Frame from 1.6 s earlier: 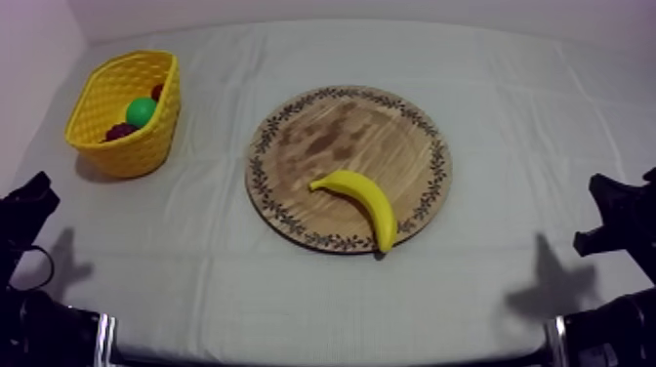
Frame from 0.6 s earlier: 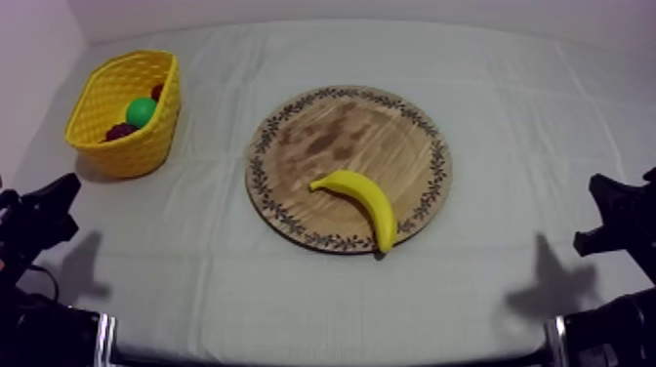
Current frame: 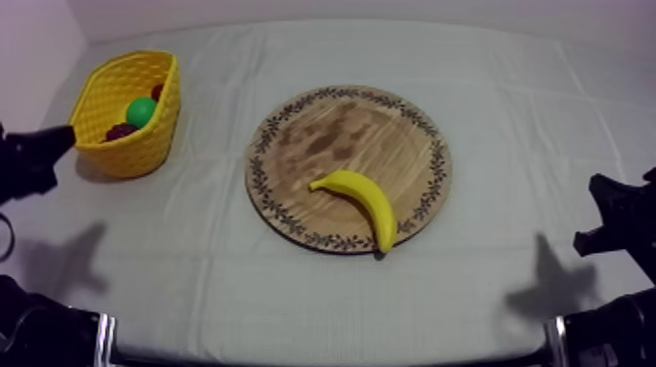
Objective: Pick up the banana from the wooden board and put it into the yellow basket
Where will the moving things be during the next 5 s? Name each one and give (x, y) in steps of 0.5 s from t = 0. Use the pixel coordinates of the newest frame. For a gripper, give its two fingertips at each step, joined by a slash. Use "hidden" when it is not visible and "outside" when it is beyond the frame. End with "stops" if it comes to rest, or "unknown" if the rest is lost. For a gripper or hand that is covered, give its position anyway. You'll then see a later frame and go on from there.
yellow banana: (365, 199) (365, 199) (365, 199) (365, 199) (365, 199) (365, 199) (365, 199) (365, 199) (365, 199) (363, 201) (377, 189)
robot's left gripper: (76, 138)/(76, 138) (134, 67)/(134, 67) (298, 90)/(298, 90) (370, 151)/(370, 152) (392, 167)/(391, 168) (387, 137)/(382, 175) (373, 127)/(366, 209) (364, 151)/(358, 225) (368, 154)/(361, 220) (360, 172)/(356, 217) (358, 183)/(356, 209)

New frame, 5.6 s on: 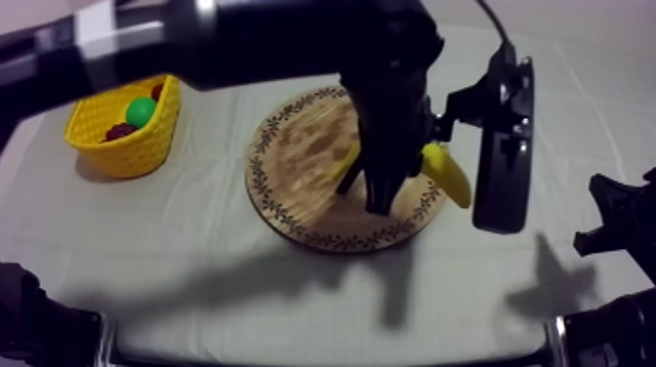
yellow banana: (408, 162) (379, 117) (302, 59) (225, 38) (151, 44) (104, 53) (99, 65) (114, 89) (129, 103) stops
robot's left gripper: (395, 133)/(394, 166) (363, 98)/(370, 131) (276, 51)/(296, 69) (209, 43)/(234, 47) (133, 49)/(158, 48) (86, 60)/(109, 55) (84, 68)/(106, 63) (103, 94)/(124, 89) (96, 109)/(142, 102) (95, 101)/(145, 93) (89, 85)/(133, 78)

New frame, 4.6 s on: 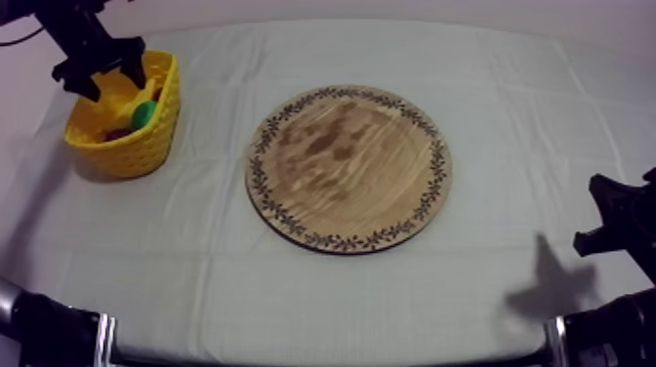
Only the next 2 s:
robot's left gripper: (97, 97)/(146, 90) (82, 83)/(125, 77) (63, 99)/(92, 97) (48, 149)/(66, 147) (60, 191)/(61, 191)

